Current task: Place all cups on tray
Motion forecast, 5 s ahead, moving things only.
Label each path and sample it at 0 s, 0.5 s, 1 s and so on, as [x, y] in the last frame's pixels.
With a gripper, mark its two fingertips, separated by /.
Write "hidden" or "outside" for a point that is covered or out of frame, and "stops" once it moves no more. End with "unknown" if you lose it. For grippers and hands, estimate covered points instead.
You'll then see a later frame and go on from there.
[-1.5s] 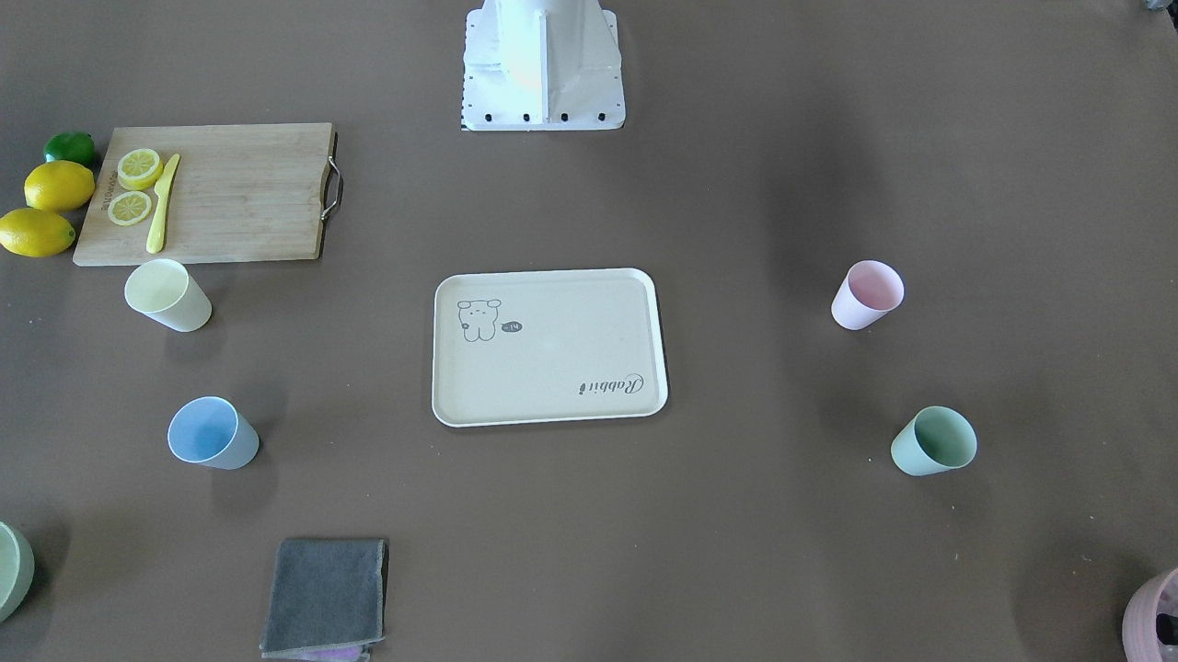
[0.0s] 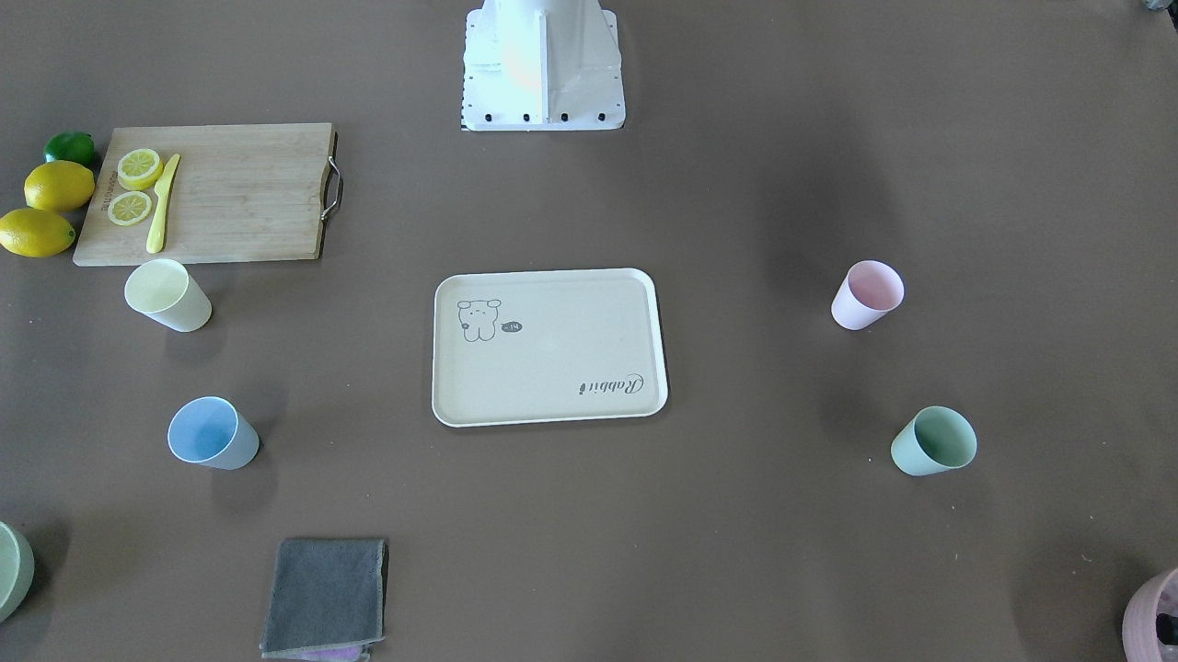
green cup: [933, 441] [933, 441] [933, 441] [933, 441] [933, 441] [925, 438] [913, 434] [826, 410] [707, 378] [663, 371] [639, 370]
robot's left gripper: outside outside outside/[1166, 253] [1141, 370]/[1071, 344] [1035, 433]/[970, 411] [991, 446]/[951, 434] [951, 439]/[940, 436] [888, 441]/[887, 440] [734, 383]/[732, 382] [671, 363]/[669, 363] [666, 367]/[645, 363]
robot's right gripper: outside outside outside [80, 333]/outside [118, 334]/[33, 344] [125, 335]/[40, 344] [127, 335]/[42, 345] [128, 337]/[44, 346] [140, 351]/[56, 360] [146, 403]/[61, 412] [145, 435]/[58, 444]

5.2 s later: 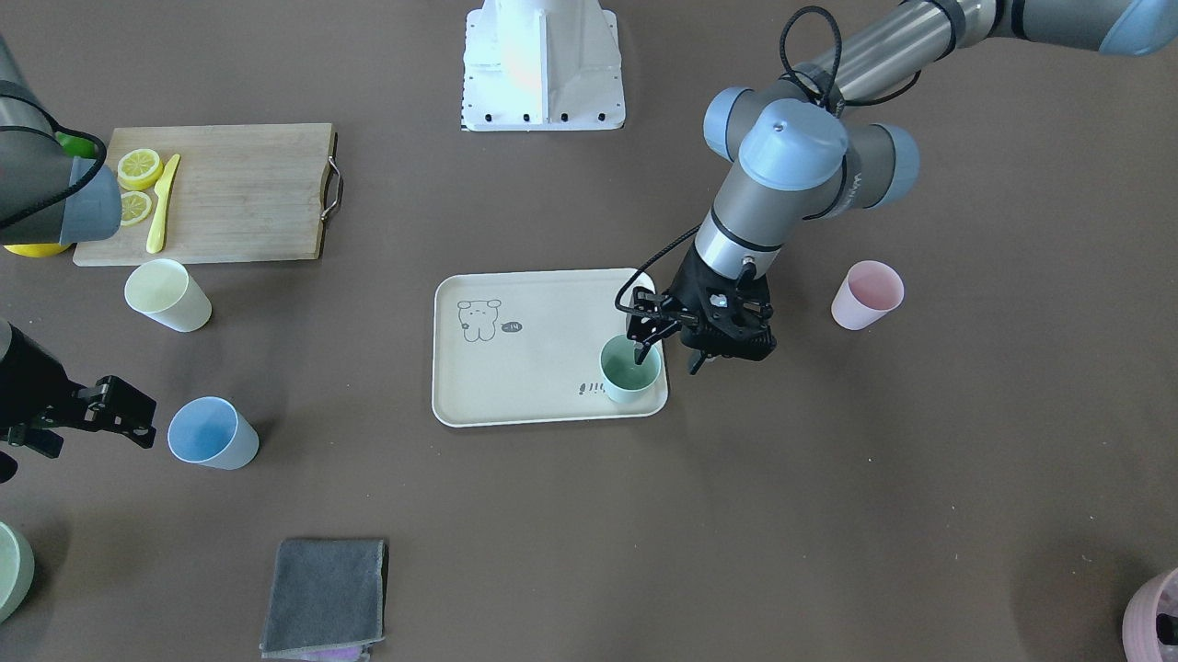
blue cup: [212, 434] [213, 433] [214, 433] [239, 428] [327, 412] [416, 396] [459, 386] stops
robot's left gripper: [686, 370]/[644, 362] [793, 387]/[721, 368] [827, 396]/[753, 377] [870, 403]/[795, 382] [977, 387]/[902, 364] [1029, 365]/[956, 342] [1038, 362]/[965, 339] [1046, 357]/[973, 339] [1000, 334]/[932, 320] [953, 310]/[891, 296] [902, 298]/[871, 291]
robot's right gripper: [149, 439]/[63, 449] [184, 435]/[103, 443] [198, 432]/[135, 438] [194, 437]/[191, 437] [272, 428]/[269, 428] [395, 399]/[393, 398] [446, 378]/[438, 377] [467, 373]/[414, 368] [397, 358]/[315, 356] [259, 353]/[168, 359] [192, 347]/[98, 358]

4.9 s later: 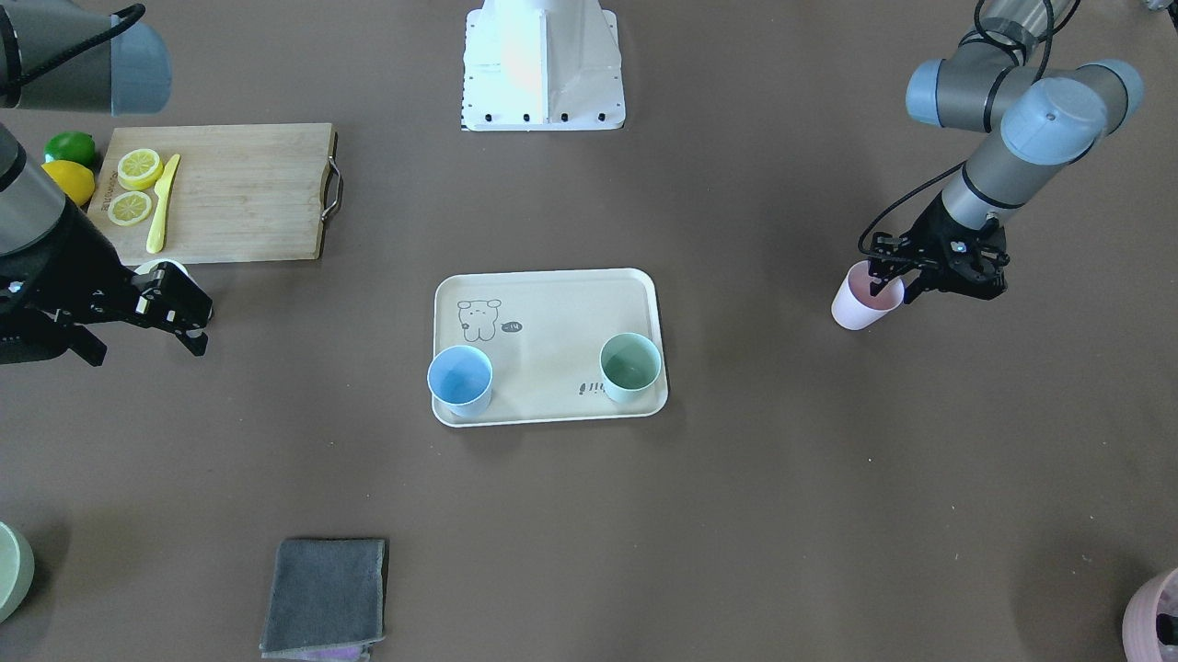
pink cup: [867, 294] [793, 286] [719, 277] [645, 269] [637, 277] [629, 285] stops
pale yellow cup: [168, 296] [168, 296] [168, 296] [168, 296] [168, 296] [168, 296] [168, 296] [168, 296] [197, 297] [288, 295] [391, 291]
robot's left gripper: [909, 300]/[871, 290] [871, 285]/[869, 284] [782, 274]/[780, 273] [673, 269]/[671, 268] [652, 281]/[637, 280] [682, 274]/[619, 264] [727, 269]/[652, 255] [734, 270]/[658, 255] [741, 270]/[664, 255] [858, 294]/[779, 273] [960, 306]/[879, 282]
robot's right gripper: [201, 349]/[107, 358] [154, 339]/[59, 352] [113, 319]/[24, 333] [92, 304]/[9, 317] [77, 291]/outside [110, 287]/[34, 291] [150, 279]/[79, 283] [157, 286]/[120, 285] [173, 293]/[170, 293] [280, 292]/[277, 292] [403, 274]/[401, 274]

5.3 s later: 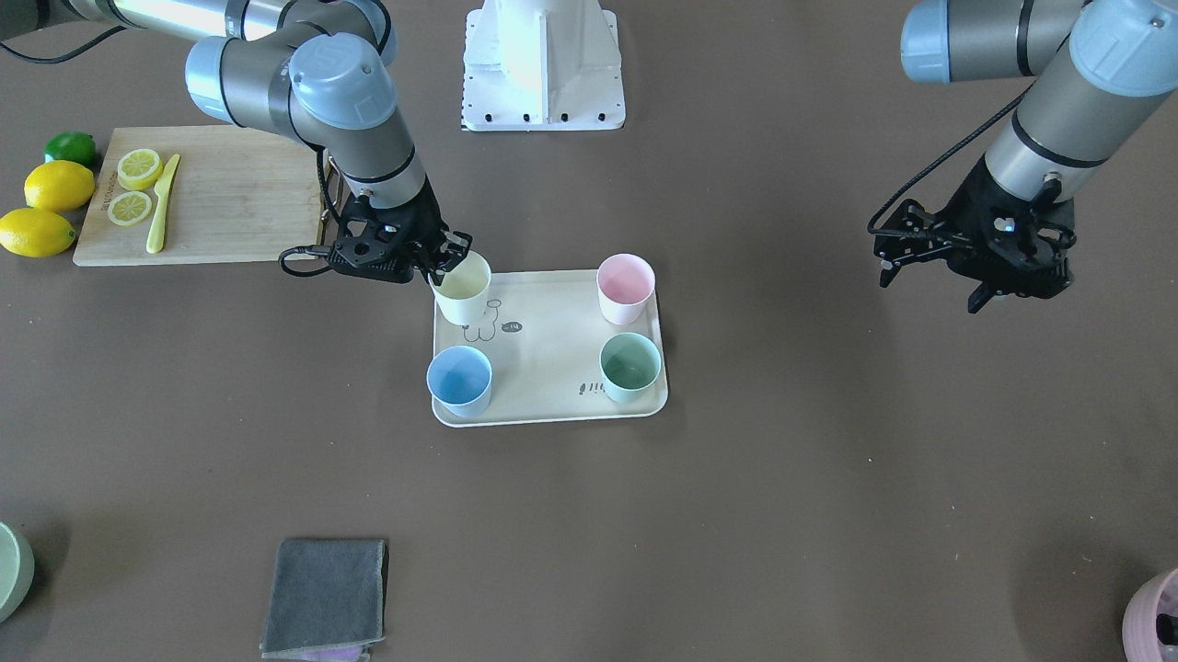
robot's left gripper: [967, 307]/[886, 283] [970, 307]/[889, 283] [1022, 292]/[944, 278] outside/[1116, 268] outside outside outside outside outside stops
robot's right gripper: [437, 280]/[433, 280] [453, 289]/[405, 282] [369, 301]/[297, 297] [171, 318]/[85, 324] outside outside outside stops

